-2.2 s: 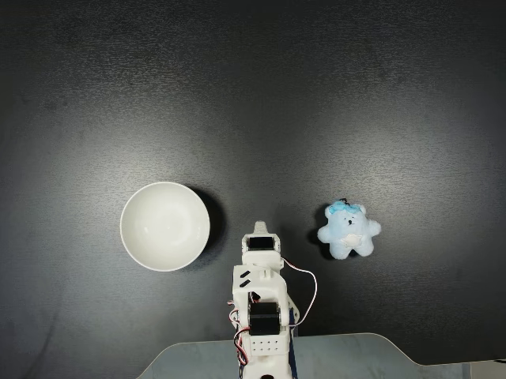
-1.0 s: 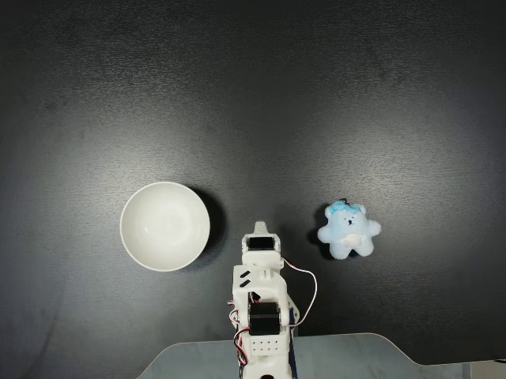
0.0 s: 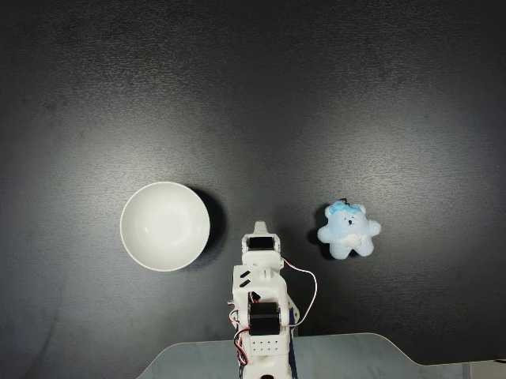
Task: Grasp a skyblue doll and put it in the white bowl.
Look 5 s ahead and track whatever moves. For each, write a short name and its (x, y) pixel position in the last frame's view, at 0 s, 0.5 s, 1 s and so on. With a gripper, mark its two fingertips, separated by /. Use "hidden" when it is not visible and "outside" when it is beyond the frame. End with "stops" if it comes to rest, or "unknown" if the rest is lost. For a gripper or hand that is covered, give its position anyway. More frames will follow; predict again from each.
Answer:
white robot gripper: (260, 222)/(260, 227) (260, 222)/(260, 227) (260, 222)/(260, 227) (260, 222)/(260, 227) (256, 218)/(257, 220) (259, 295)/(259, 288) (320, 269)/(319, 267) (382, 243)/(379, 245) (382, 238)/(378, 243) (363, 244)/(361, 248) (358, 241)/(358, 245)

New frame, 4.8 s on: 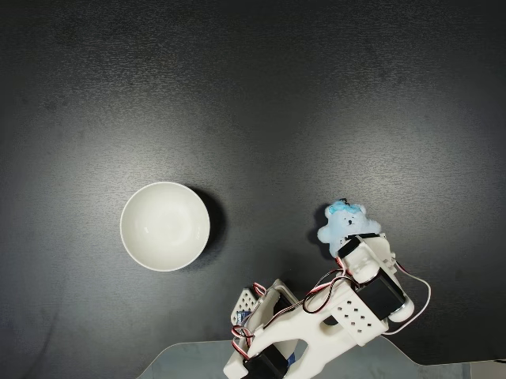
sky-blue plush bear doll: (349, 230) (349, 230) (349, 230) (349, 230) (349, 230) (349, 230) (349, 230) (349, 229) (349, 228) (351, 229) (358, 234)
white robot gripper: (361, 243)/(361, 248) (353, 237)/(354, 241) (345, 227)/(348, 234) (346, 202)/(349, 228) (340, 193)/(347, 236) (337, 192)/(344, 240) (338, 193)/(342, 240) (339, 196)/(343, 240) (338, 197)/(344, 240) (341, 202)/(348, 238) (350, 212)/(355, 234)

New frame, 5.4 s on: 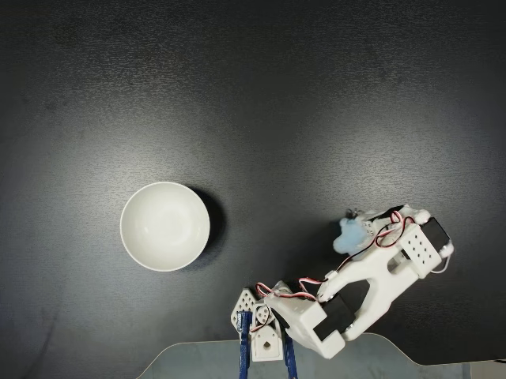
sky-blue plush bear doll: (364, 238) (395, 237) (377, 207) (223, 192) (140, 231) (137, 238) (148, 235) (158, 232) (165, 229) stops
white robot gripper: (357, 220)/(361, 231) (394, 215)/(393, 227) (369, 185)/(372, 197) (200, 184)/(208, 193) (114, 227)/(126, 233) (116, 235)/(128, 240) (133, 232)/(144, 236) (141, 227)/(157, 233) (113, 211)/(154, 228) (89, 172)/(129, 208) (193, 167)/(220, 199)

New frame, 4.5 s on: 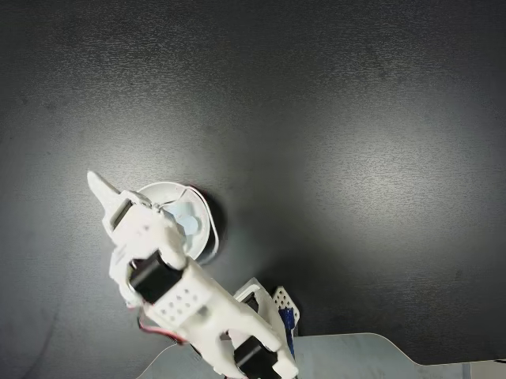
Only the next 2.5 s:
white robot gripper: (89, 172)/(129, 208) (193, 167)/(220, 199) (260, 239)/(265, 250) (269, 229)/(269, 234) (267, 222)/(267, 227) (266, 222)/(266, 227)

